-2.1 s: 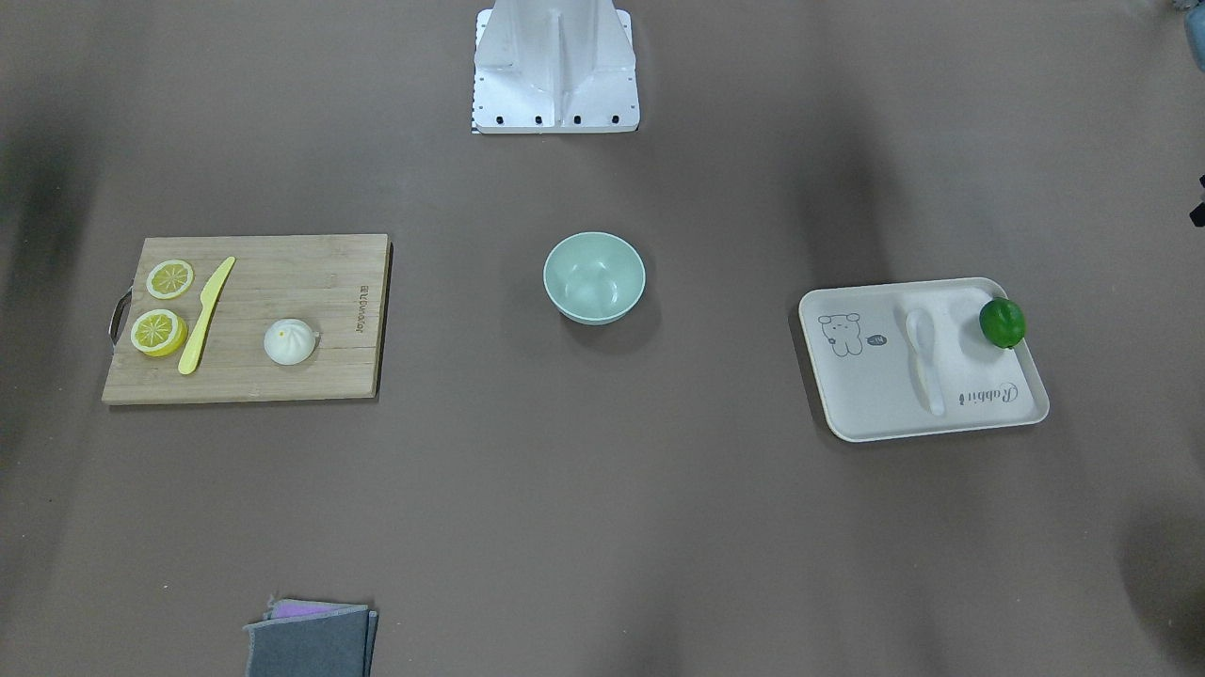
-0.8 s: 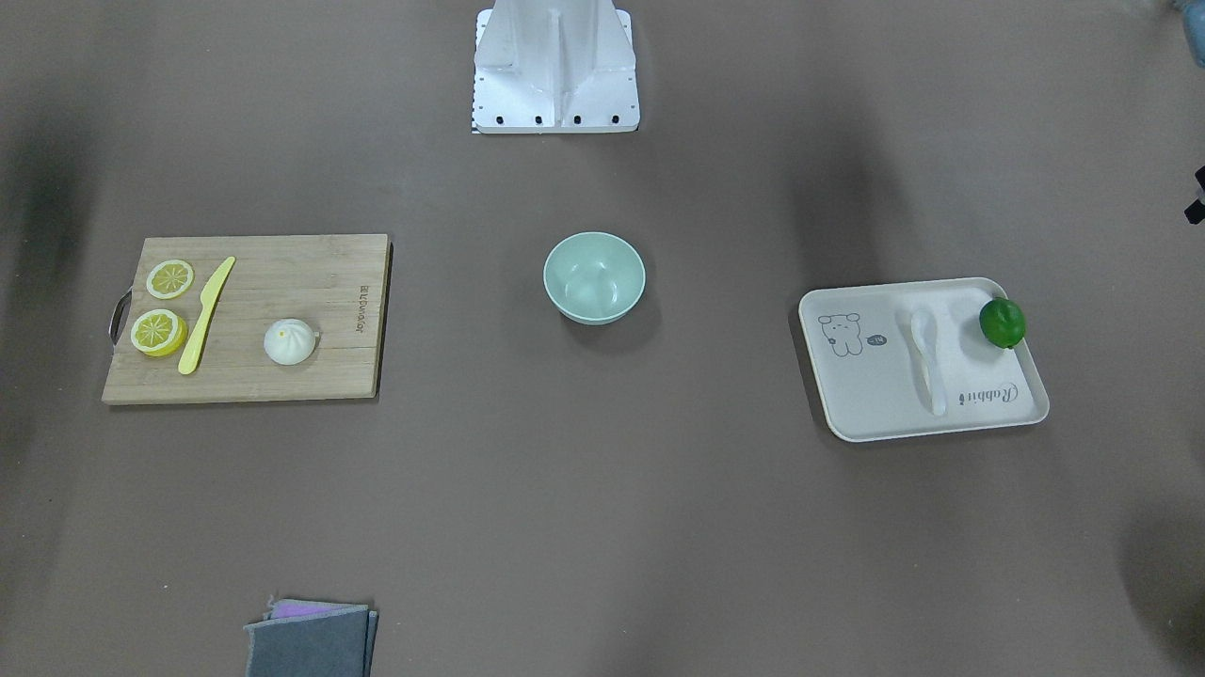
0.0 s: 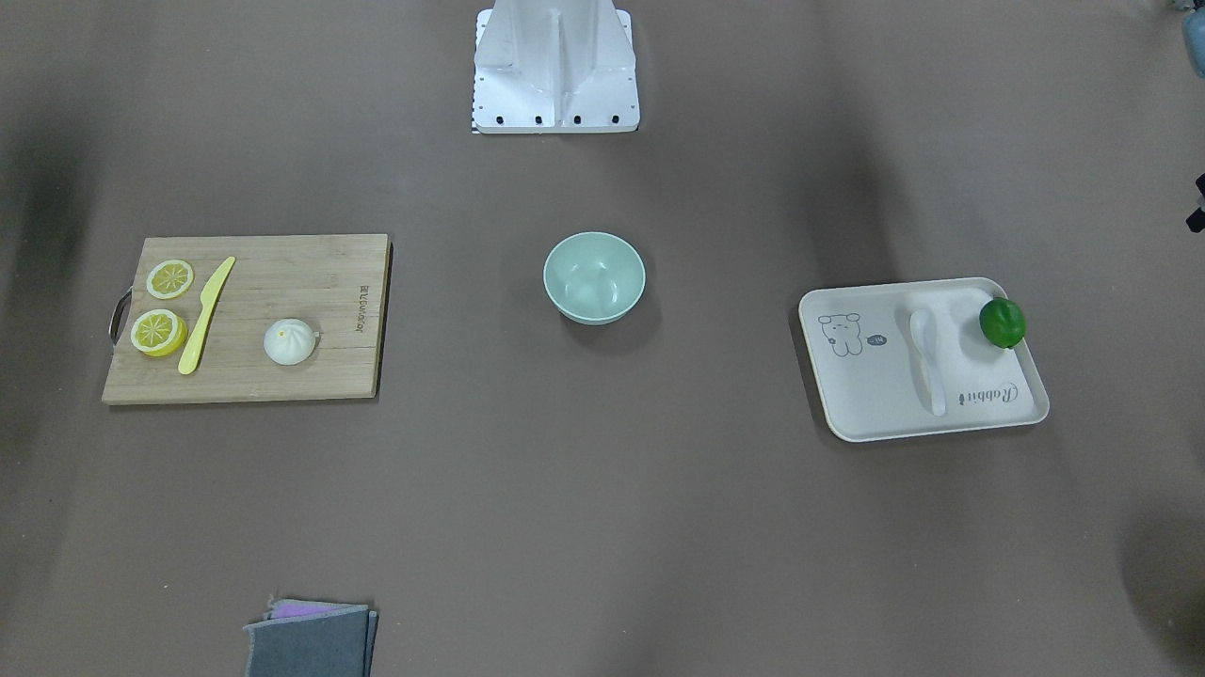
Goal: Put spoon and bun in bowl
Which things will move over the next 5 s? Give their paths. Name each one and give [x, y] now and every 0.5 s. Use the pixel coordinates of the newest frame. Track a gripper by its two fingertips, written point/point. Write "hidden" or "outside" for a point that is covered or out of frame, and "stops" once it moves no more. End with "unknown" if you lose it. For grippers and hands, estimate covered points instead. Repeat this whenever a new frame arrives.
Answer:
white ceramic spoon: [924, 355] [924, 355] [924, 355] [924, 355] [924, 355] [913, 359] [894, 365] [875, 371] [771, 350] [626, 313] [612, 304]
robot's left gripper: outside/[1190, 232] outside/[1187, 228] outside/[1184, 232] [1141, 300]/[1075, 293] [1010, 355]/[951, 348] [957, 370]/[910, 363] [924, 371]/[908, 368] [862, 373]/[857, 372] [685, 327]/[681, 327] [603, 294]/[597, 293] [626, 288]/[568, 275]
robot's right gripper: outside outside outside [0, 283]/outside [51, 288]/outside [57, 287]/outside [58, 287]/outside [66, 290]/outside [149, 304]/[80, 334] [249, 307]/[184, 332] [309, 315]/[250, 336]

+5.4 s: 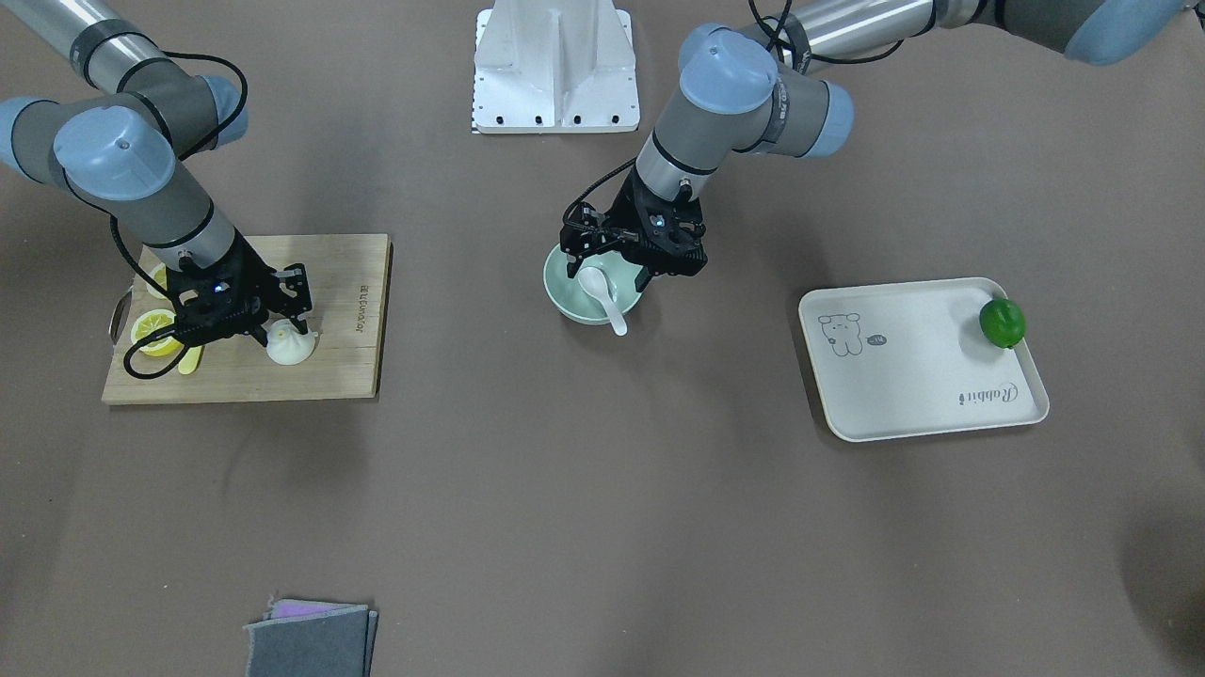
white steamed bun: [288, 340] [307, 345] [445, 301] [597, 250] [594, 265] stops
robot's left gripper: [632, 290]/[570, 276] [693, 304]/[629, 289] [899, 293]/[839, 267] [955, 293]/[896, 264] [965, 294]/[905, 267] [1097, 289]/[1033, 265] outside/[1164, 245] outside/[1181, 233] outside/[1188, 230] outside/[1202, 207] outside/[1201, 202]
robot's right gripper: [303, 327]/[265, 339] [315, 333]/[300, 337] [503, 287]/[492, 289] [611, 240]/[593, 243] [570, 260]/[506, 269] [310, 288]/[235, 303] [11, 272]/outside outside outside stops

